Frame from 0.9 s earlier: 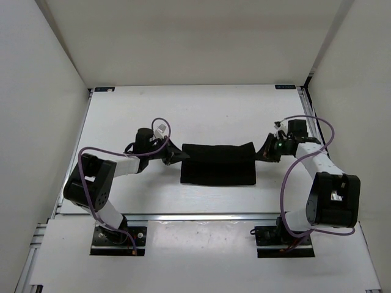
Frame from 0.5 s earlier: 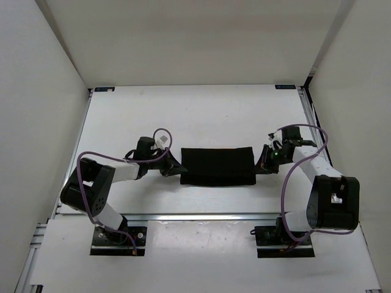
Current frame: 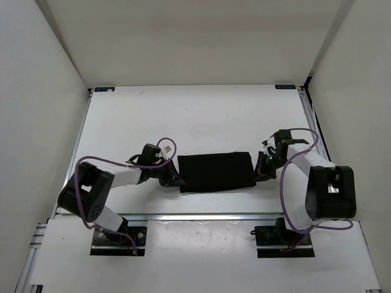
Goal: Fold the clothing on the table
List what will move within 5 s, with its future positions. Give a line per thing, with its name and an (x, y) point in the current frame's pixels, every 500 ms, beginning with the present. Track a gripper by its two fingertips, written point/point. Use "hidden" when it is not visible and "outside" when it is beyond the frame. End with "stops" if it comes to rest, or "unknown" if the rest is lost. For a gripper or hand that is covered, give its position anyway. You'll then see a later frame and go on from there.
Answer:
black cloth: (216, 172) (217, 174) (217, 174) (216, 174) (215, 173) (215, 173) (216, 173) (220, 174) (219, 173) (211, 172) (206, 173)
robot's left gripper: (184, 184)/(185, 184) (181, 167)/(184, 166) (183, 177)/(183, 177) (181, 176)/(181, 176) (178, 176)/(178, 176) (178, 178)/(178, 178) (176, 177)/(176, 177) (178, 178)/(179, 178) (192, 180)/(193, 180) (193, 179)/(193, 179) (190, 177)/(191, 176)
robot's right gripper: (251, 181)/(251, 181) (255, 157)/(260, 159) (244, 160)/(247, 161) (248, 146)/(251, 148) (246, 164)/(252, 167) (245, 169)/(250, 172) (249, 168)/(255, 171) (247, 173)/(247, 173) (244, 154)/(244, 154) (206, 165)/(206, 165) (195, 171)/(198, 171)

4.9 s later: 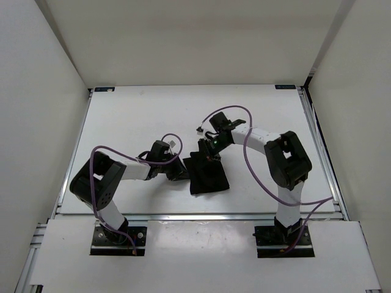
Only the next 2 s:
robot's left gripper: (191, 177)/(191, 176) (179, 171)/(180, 170) (189, 161)/(190, 160) (190, 177)/(191, 176) (175, 164)/(184, 161)
robot's right gripper: (197, 170)/(198, 170) (196, 153)/(197, 154) (204, 173)/(204, 173) (216, 172)/(216, 172) (242, 160)/(246, 163)

